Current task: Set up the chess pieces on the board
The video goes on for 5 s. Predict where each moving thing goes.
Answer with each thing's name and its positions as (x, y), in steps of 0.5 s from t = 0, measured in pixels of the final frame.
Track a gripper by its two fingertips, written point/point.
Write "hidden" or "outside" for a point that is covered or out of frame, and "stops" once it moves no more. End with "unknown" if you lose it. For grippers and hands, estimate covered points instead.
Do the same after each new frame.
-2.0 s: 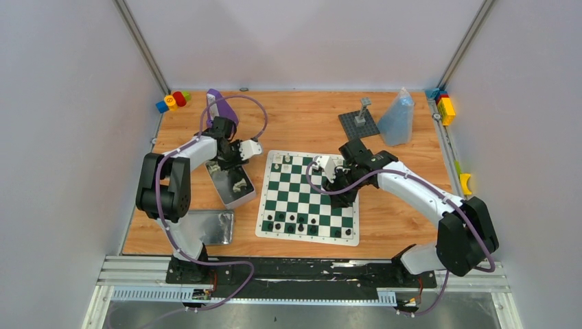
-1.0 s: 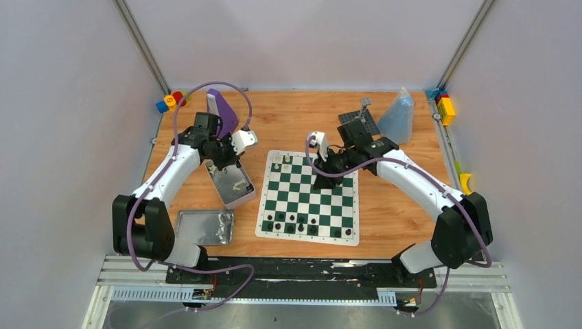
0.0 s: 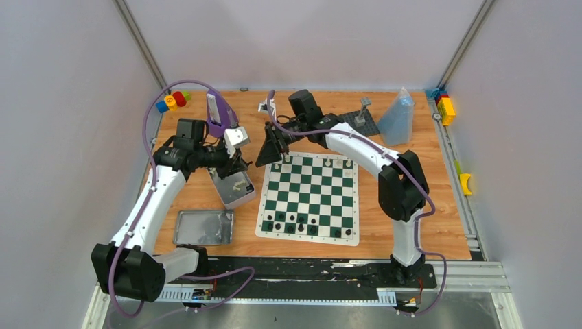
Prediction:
black pawn: (250, 163) (248, 165) (247, 166) (246, 166) (247, 164) (261, 163) (292, 172) (308, 177) hidden hidden hidden
robot's left gripper: (246, 165)/(247, 168) (245, 166)/(247, 169) (245, 167)/(246, 170) (245, 167)/(246, 170) (243, 166)/(244, 169) (235, 169)/(236, 171) (229, 170)/(232, 174) (225, 163)/(232, 170) (221, 154)/(232, 162) stops
robot's right gripper: (257, 163)/(258, 159) (251, 163)/(252, 161) (248, 163)/(249, 161) (248, 165)/(248, 164) (249, 163)/(249, 162) (255, 154)/(255, 153) (296, 163)/(297, 162) (330, 193)/(331, 192) (349, 209)/(350, 207) (348, 218)/(349, 217) (348, 223)/(349, 221)

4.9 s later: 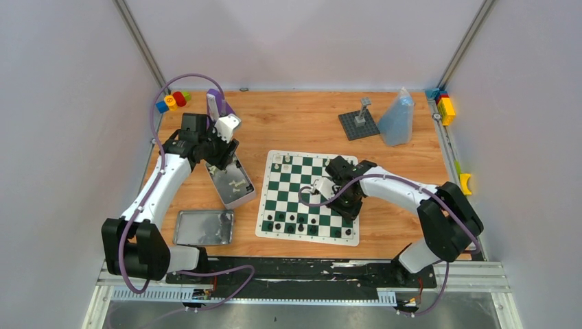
robot's left gripper: (219, 152)/(231, 160) (219, 151)/(231, 161) (223, 153)/(234, 162) (232, 163)/(237, 171) (234, 160)/(238, 167) (236, 163)/(239, 169) (239, 162)/(239, 163) stops
robot's right gripper: (348, 221)/(348, 219) (347, 224)/(349, 219) (340, 216)/(345, 204) (339, 197)/(345, 187) (340, 203)/(346, 194) (340, 204)/(346, 196) (340, 206)/(346, 198) (342, 209)/(347, 202) stops

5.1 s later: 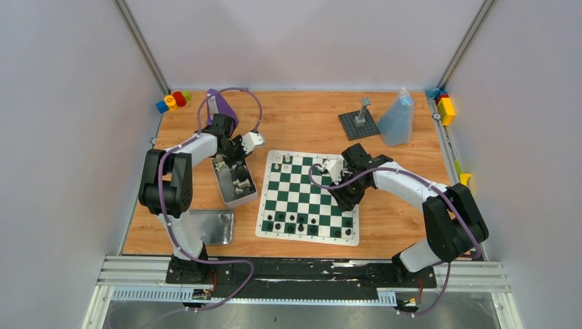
robot's left gripper: (241, 163)/(241, 163) (234, 158)/(234, 158) (237, 164)/(237, 164) (264, 173)/(264, 173) (284, 182)/(284, 182) (288, 182)/(288, 182) (290, 183)/(290, 183) (290, 183)/(290, 183) (290, 184)/(290, 184) (289, 176)/(289, 187) (265, 159)/(272, 180)
robot's right gripper: (341, 210)/(345, 203) (341, 210)/(346, 204) (330, 194)/(334, 188) (308, 172)/(311, 167) (302, 167)/(303, 166) (296, 174)/(296, 175) (293, 176)/(294, 177) (292, 177)/(292, 178) (292, 179)/(292, 179) (295, 178)/(295, 178) (322, 182)/(323, 181)

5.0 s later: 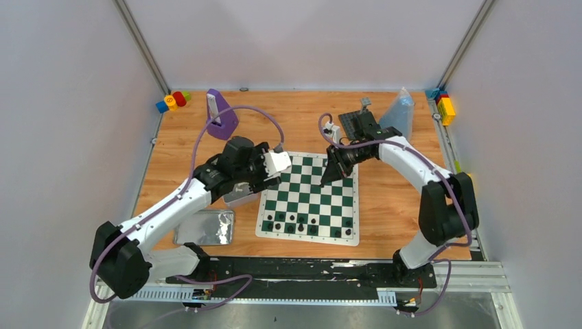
black pawn: (322, 185) hidden hidden hidden hidden hidden (337, 222) stops
robot's left gripper: (265, 159)/(273, 180) (234, 152)/(249, 167) (232, 155)/(247, 170) (232, 155)/(247, 170) (232, 155)/(247, 170) (232, 155)/(247, 170) (224, 155)/(240, 170) (210, 152)/(226, 166) (215, 157)/(220, 161) (203, 174)/(206, 175) (185, 175)/(199, 179)
robot's right gripper: (322, 181)/(322, 180) (332, 208)/(333, 206) (333, 214)/(334, 212) (333, 218)/(334, 216) (334, 219)/(334, 217) (333, 221)/(335, 217) (332, 217)/(336, 208) (330, 204)/(334, 196) (331, 204)/(334, 196) stops

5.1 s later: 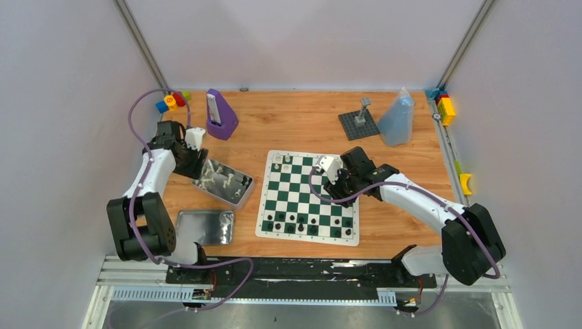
robot's left gripper: (184, 172)/(200, 177) (215, 151)/(224, 168) (229, 161)/(231, 177) (225, 167)/(225, 169) (207, 170)/(211, 176) (211, 160)/(218, 167) (227, 174)/(234, 178) (228, 173)/(235, 175) (230, 169)/(237, 170) (231, 169)/(237, 170) (228, 172)/(234, 173)

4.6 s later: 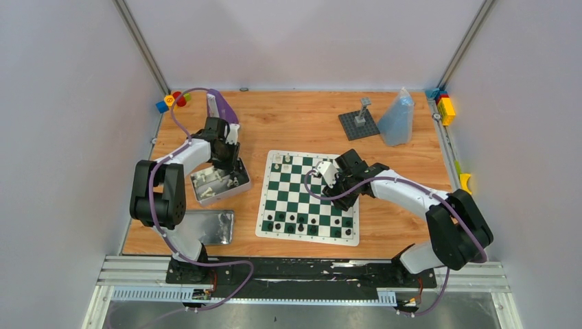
robot's left gripper: (230, 169)/(236, 170) (227, 171)/(233, 172) (229, 167)/(231, 168) (228, 171)/(228, 171) (224, 168)/(229, 169) (227, 168)/(232, 170) (240, 181)/(241, 182) (233, 198)/(233, 199) (233, 185)/(236, 189) (237, 179)/(242, 183) (235, 179)/(241, 182)

